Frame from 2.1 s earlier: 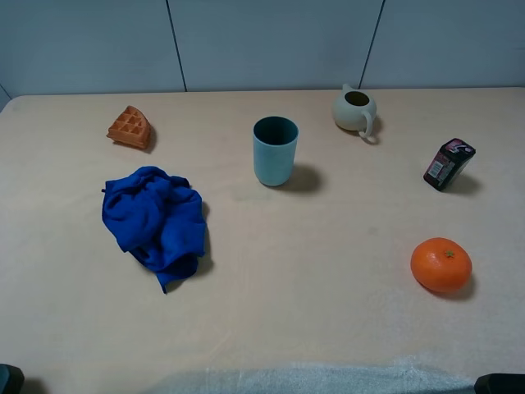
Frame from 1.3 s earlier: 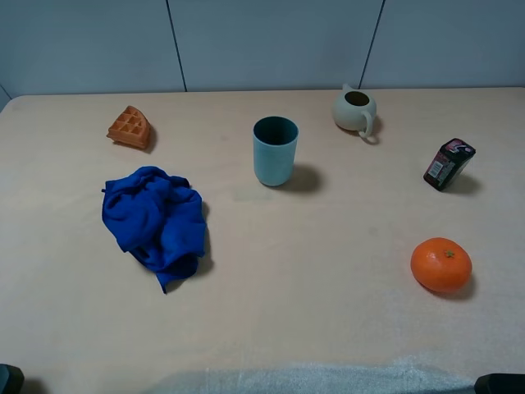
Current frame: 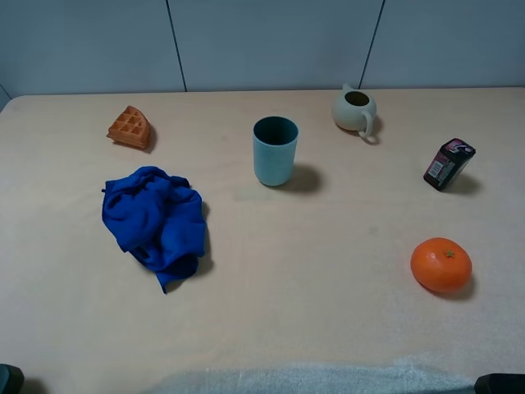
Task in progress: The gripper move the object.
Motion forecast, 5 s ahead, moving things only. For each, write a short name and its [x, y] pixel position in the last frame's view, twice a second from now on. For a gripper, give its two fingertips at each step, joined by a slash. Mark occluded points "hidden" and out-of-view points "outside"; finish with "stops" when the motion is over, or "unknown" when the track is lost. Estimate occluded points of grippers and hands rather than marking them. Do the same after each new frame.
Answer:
black robot gripper: outside outside outside [500, 100]/[515, 95] [472, 125]/[494, 117] [443, 149]/[473, 139] [437, 162]/[468, 152] [433, 175]/[462, 164] [426, 185]/[454, 173] [427, 185]/[449, 175] [431, 181]/[447, 173]

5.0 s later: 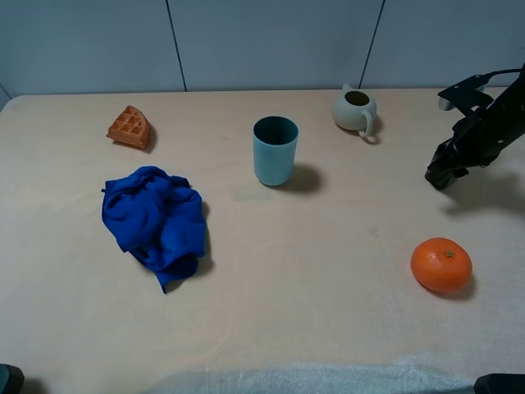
small black carton with pink label: [450, 164] [455, 154] [457, 137] [453, 123] [443, 104] [419, 77] [386, 56] [334, 47] [282, 39] [244, 48] [219, 73]
black robot gripper: [431, 181]/[447, 173] [436, 171]/[452, 163] [437, 155]/[454, 146] [432, 142]/[451, 132] [421, 125]/[442, 115] [398, 99]/[421, 88] [366, 79]/[390, 67] [317, 71]/[340, 59] [268, 62]/[289, 50] [232, 70]/[253, 58] [209, 92]/[229, 80]

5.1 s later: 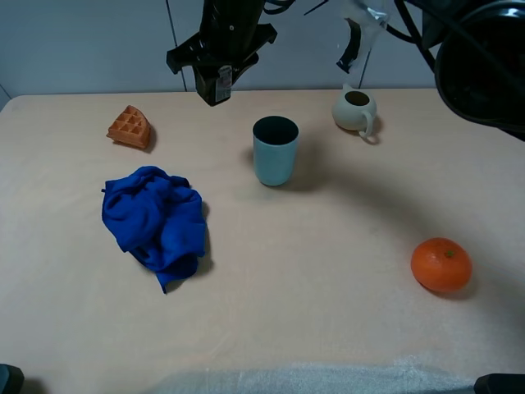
small black carton with pink label: [213, 79] [219, 104] [223, 121] [225, 128] [227, 130] [229, 135] stops
black robot gripper: [203, 98]/[223, 85] [210, 121]/[229, 109] [215, 137]/[233, 125] [217, 144]/[234, 133] [217, 146]/[237, 133] [211, 146]/[246, 125] [213, 132]/[249, 110] [223, 101]/[262, 77] [234, 51]/[279, 26] [271, 41]/[321, 12] [340, 61]/[395, 28]

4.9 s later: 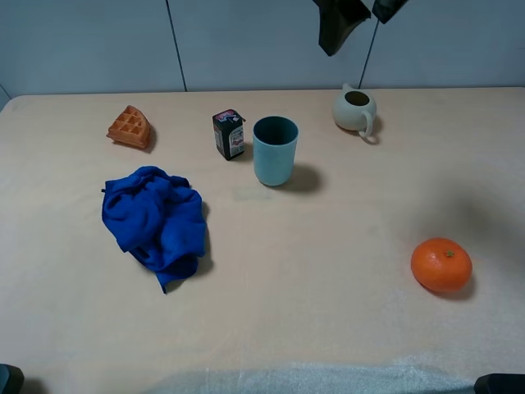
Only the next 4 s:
black robot gripper: [330, 56]/[383, 23] [394, 89]/[456, 55] [472, 148]/[523, 115] outside outside outside outside outside outside

